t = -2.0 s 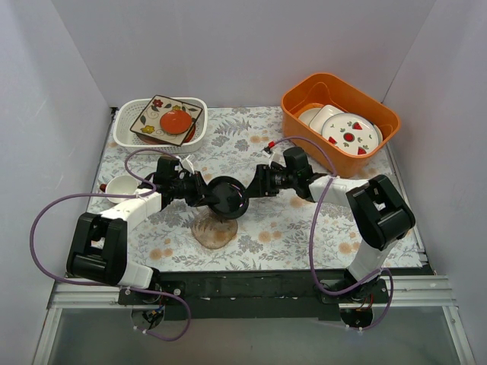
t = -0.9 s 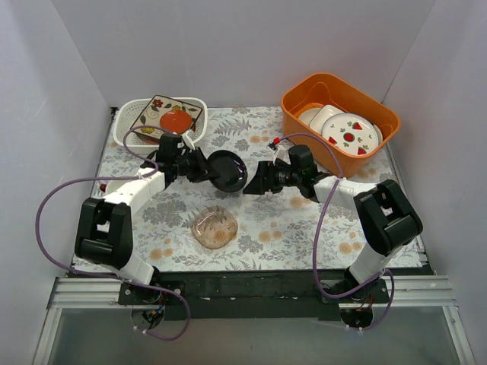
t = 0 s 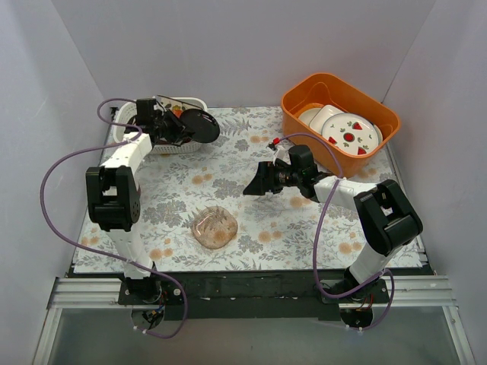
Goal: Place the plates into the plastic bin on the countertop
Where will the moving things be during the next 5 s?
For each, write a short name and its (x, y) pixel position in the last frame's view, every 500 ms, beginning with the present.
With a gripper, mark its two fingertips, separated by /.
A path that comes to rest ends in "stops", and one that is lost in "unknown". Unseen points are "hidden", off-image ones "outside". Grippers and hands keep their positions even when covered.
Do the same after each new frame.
small black plate: (199, 126) (174, 118) (168, 124) (170, 123) stops
robot's left gripper: (192, 133)/(194, 131) (168, 125)/(169, 123) (164, 129)/(165, 127) (161, 133)/(167, 120) (149, 128)/(160, 108) (154, 140)/(165, 120) (162, 151)/(174, 132) (176, 184)/(189, 166) (180, 201)/(194, 185) stops
robot's right gripper: (244, 191)/(255, 189) (244, 193)/(256, 191) (244, 194)/(256, 193) (245, 195)/(256, 193) (244, 195)/(256, 193) (242, 194)/(253, 192) (237, 202)/(247, 200) (234, 204)/(243, 201) (230, 209)/(239, 206) (226, 213)/(234, 210) (224, 214)/(228, 213)

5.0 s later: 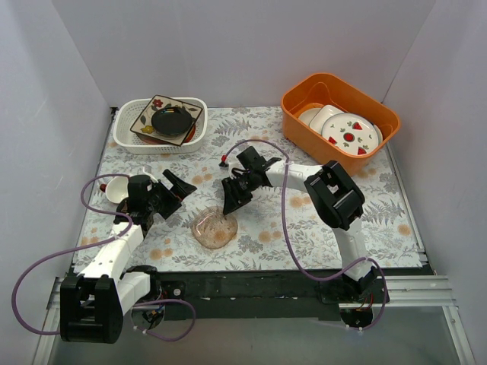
clear pinkish glass plate: (215, 227) (215, 227) (219, 220) (222, 213) (225, 208) (227, 205) (225, 203) (224, 192) (226, 158) (219, 127) (193, 114)
robot's left gripper: (180, 204)/(195, 187) (181, 206)/(196, 190) (183, 207)/(198, 192) (193, 216)/(209, 203) (208, 221)/(221, 211) (219, 211)/(221, 210) (217, 211)/(219, 210) (216, 199)/(218, 198) (219, 167)/(221, 166) (211, 134)/(213, 133) (188, 123)/(190, 121)
robot's right gripper: (224, 214)/(228, 212) (227, 215)/(227, 215) (230, 214)/(230, 214) (237, 202)/(237, 202) (238, 198)/(238, 198) (241, 196)/(241, 196) (235, 198)/(248, 195) (237, 196)/(252, 192) (241, 194)/(256, 190) (245, 192)/(260, 189) (246, 193)/(261, 189)

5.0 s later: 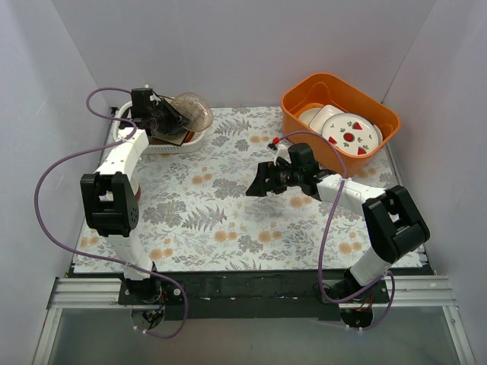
clear pinkish glass plate: (191, 113) (176, 111) (172, 112) (167, 118) (168, 122) (169, 123) (172, 120) stops
robot's left gripper: (187, 122)/(188, 120) (173, 121)/(174, 120) (169, 121)/(170, 120) (163, 130)/(164, 128) (161, 133)/(166, 125) (158, 131)/(167, 116) (148, 111)/(159, 94) (144, 120)/(158, 101) (152, 118)/(169, 102) (178, 162)/(196, 152) (183, 189)/(199, 179)
robot's right gripper: (246, 193)/(260, 189) (246, 193)/(260, 190) (246, 194)/(260, 191) (246, 196)/(259, 193) (246, 196)/(259, 193) (246, 196)/(259, 194) (246, 196)/(259, 194) (246, 196)/(259, 194) (246, 192)/(260, 188) (251, 187)/(265, 181) (257, 187)/(272, 182)

